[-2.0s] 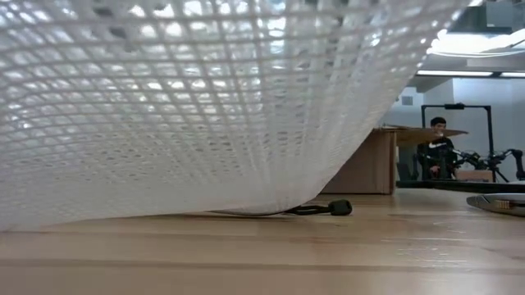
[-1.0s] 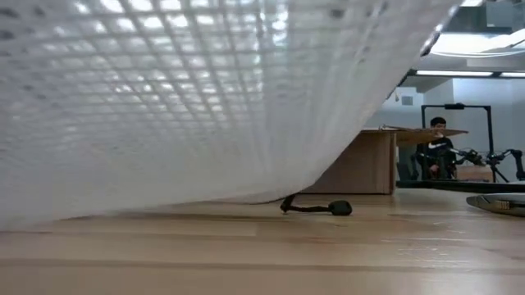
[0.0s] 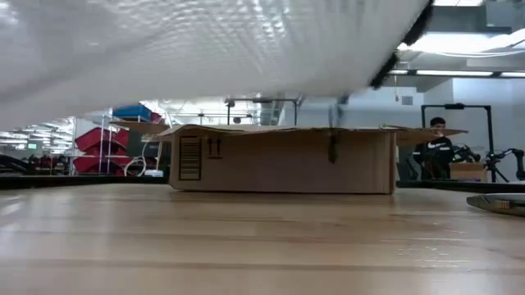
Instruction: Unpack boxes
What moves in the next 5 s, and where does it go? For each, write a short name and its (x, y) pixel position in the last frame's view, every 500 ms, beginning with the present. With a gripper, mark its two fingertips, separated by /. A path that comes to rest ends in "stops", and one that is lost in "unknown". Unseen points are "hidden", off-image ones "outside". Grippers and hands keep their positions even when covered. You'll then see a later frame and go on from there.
white mesh zipper pouch: (205, 37) (242, 115) (234, 127) (274, 115) (269, 115) (260, 116) (258, 116) (264, 113) (270, 112) (279, 117) (295, 122)
left gripper: outside outside (176, 16)/(181, 12) outside outside outside outside outside outside outside (295, 18)/(305, 15)
right gripper: outside outside (298, 15)/(339, 30) outside outside outside outside (308, 28)/(333, 30) (319, 36)/(330, 36) (322, 25)/(329, 27) (329, 27)/(334, 31)

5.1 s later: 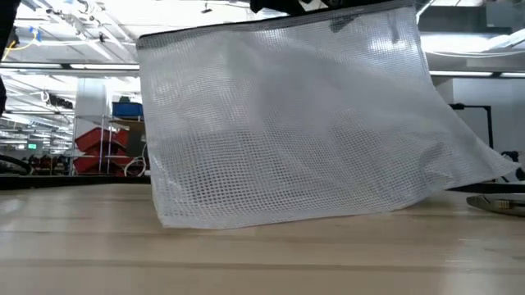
white mesh zipper pouch: (299, 123) (299, 123) (305, 123) (313, 125) (327, 122) (337, 119) (339, 115) (336, 108) (326, 94) (278, 80) (253, 90)
left gripper: (295, 18)/(305, 15) (294, 26)/(304, 23) (289, 34)/(299, 31) (281, 53)/(289, 50) (280, 62)/(287, 59) (263, 73)/(270, 70) (230, 84)/(237, 82) (203, 85)/(211, 83) (197, 69)/(204, 66) (194, 19)/(201, 16) (177, 13)/(183, 11)
right gripper: (331, 29)/(336, 33) (328, 33)/(333, 37) (329, 32)/(335, 36) (329, 30)/(335, 34) (331, 29)/(337, 32) (336, 31)/(341, 34) (339, 24)/(345, 28) (341, 12)/(347, 16) outside outside outside

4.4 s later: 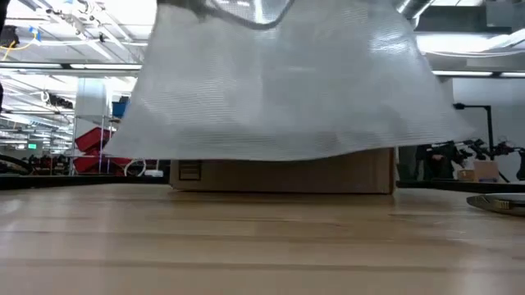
white mesh zipper pouch: (283, 78) (258, 88) (234, 98) (234, 86) (234, 90) (234, 93) (234, 96) (234, 98) (247, 102) (250, 108) (249, 107)
left gripper: (198, 20)/(204, 17) (180, 14)/(187, 12) (162, 9)/(169, 7) outside outside outside outside outside outside (243, 24)/(250, 20) (247, 23)/(253, 19)
right gripper: outside outside outside outside outside outside outside (261, 43)/(267, 47) (266, 57)/(271, 61) stops

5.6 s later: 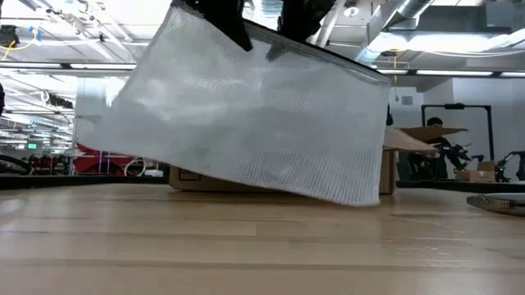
white mesh zipper pouch: (250, 107) (242, 37) (230, 70) (187, 78) (145, 85) (120, 92) stops
right gripper: (266, 58)/(271, 61) outside outside outside outside (267, 163)/(295, 167) (266, 162)/(295, 166) (265, 162)/(292, 166) (264, 162)/(289, 166) (263, 160)/(287, 163) (266, 149)/(285, 153)

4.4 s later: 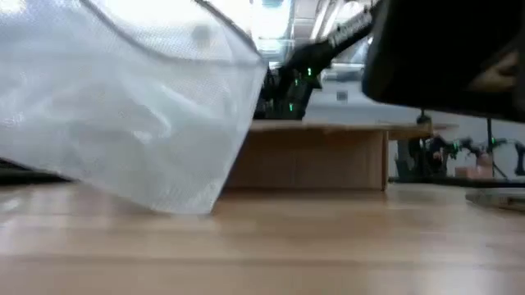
white mesh zipper pouch: (119, 94) (119, 94) (119, 94) (111, 97) (107, 97) (108, 97) (108, 97) (123, 93) (140, 87) (135, 92) (110, 109)
small can with red and green label: hidden hidden hidden hidden hidden hidden hidden (213, 33) (198, 21) (181, 87) (138, 139)
right gripper: (262, 162)/(287, 166) (266, 152)/(285, 155) (269, 141)/(284, 144) (269, 147)/(291, 151) (262, 157)/(287, 161) (264, 168)/(286, 172) (273, 149)/(293, 153) (231, 62)/(251, 68) (208, 32)/(230, 41) (208, 57)/(239, 52) (247, 108)/(267, 108)

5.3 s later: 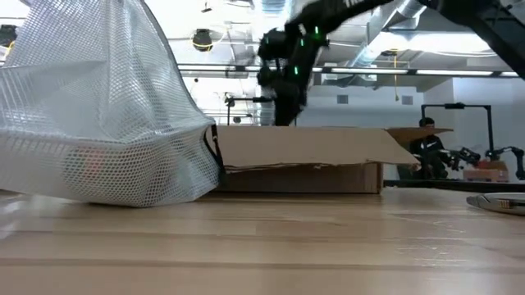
open cardboard box: (272, 160) (272, 160) (272, 160) (272, 160) (272, 160) (272, 160) (274, 159) (278, 159) (280, 157) stops
small can with red and green label: (112, 170) (112, 170) (112, 170) (112, 170) (113, 170) (115, 170) (118, 170) (121, 170) stops
right gripper: (271, 139)/(284, 143) (269, 155)/(286, 158) (267, 170)/(289, 174) (276, 172)/(298, 175) (271, 168)/(291, 171) (283, 166)/(301, 168) (320, 170)/(336, 172) (335, 174)/(350, 175) (337, 172)/(352, 174) (331, 167)/(346, 168) (320, 161)/(336, 162)

